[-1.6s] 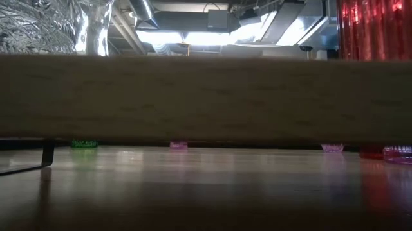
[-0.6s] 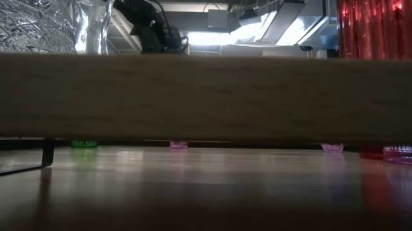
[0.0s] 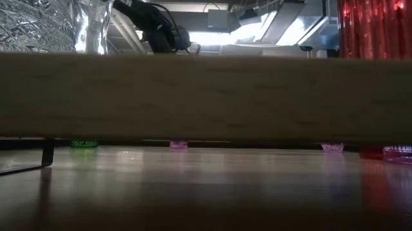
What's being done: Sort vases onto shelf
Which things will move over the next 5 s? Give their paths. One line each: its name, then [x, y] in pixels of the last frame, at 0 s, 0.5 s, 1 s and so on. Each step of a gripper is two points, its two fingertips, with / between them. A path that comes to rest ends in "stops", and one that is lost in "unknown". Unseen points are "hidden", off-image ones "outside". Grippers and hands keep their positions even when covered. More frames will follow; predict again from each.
wooden shelf: [206, 101] [206, 88] [206, 79] [206, 83] [206, 91] [206, 99] stops
red ribbed glass vase: [377, 31] [393, 21] [407, 13] [405, 15] [401, 22] [388, 30] stops
wide cut crystal vase: [35, 31] hidden hidden [28, 19] [32, 25] [37, 31] stops
slender clear glass vase: [91, 42] [91, 36] [91, 32] [92, 33] [93, 37] [95, 42] stops
black robot gripper: [162, 103]/[188, 103] [162, 101]/[188, 101] [162, 99]/[188, 99] [162, 97]/[188, 97] [163, 101]/[189, 101] [166, 109]/[192, 109] [169, 116]/[193, 116] [169, 121]/[191, 121] [173, 122]/[185, 122] [172, 119]/[181, 119] [168, 115]/[178, 115]

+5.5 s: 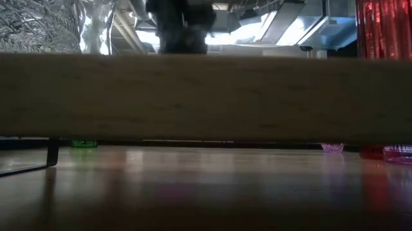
pink ribbed glass vase: hidden [169, 15] hidden hidden hidden hidden hidden [183, 1] [158, 10] [148, 5] hidden
wide cut crystal vase: [37, 31] [37, 31] [39, 31] [38, 31] [37, 31] [37, 31] [37, 31] [37, 31] [48, 33] [46, 33] [36, 31]

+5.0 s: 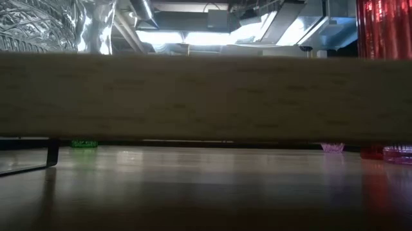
pink ribbed glass vase: hidden hidden [218, 3] [198, 57] [188, 77] [180, 78] [178, 73] [180, 69] [181, 69] [177, 68] [173, 71]
black robot gripper: outside outside outside [194, 42]/[191, 51] [190, 44]/[187, 53] [183, 44]/[180, 53] [183, 38]/[180, 47] [185, 32]/[183, 42] [185, 31]/[183, 41] [181, 30]/[179, 41] [178, 31]/[178, 42]

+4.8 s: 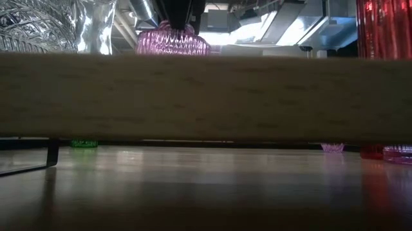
pink ribbed glass vase: [173, 67] [172, 75] [161, 77] stops
black robot gripper: [177, 30]/[175, 40] [179, 32]/[179, 41] [178, 30]/[174, 27] outside outside outside outside outside outside outside outside

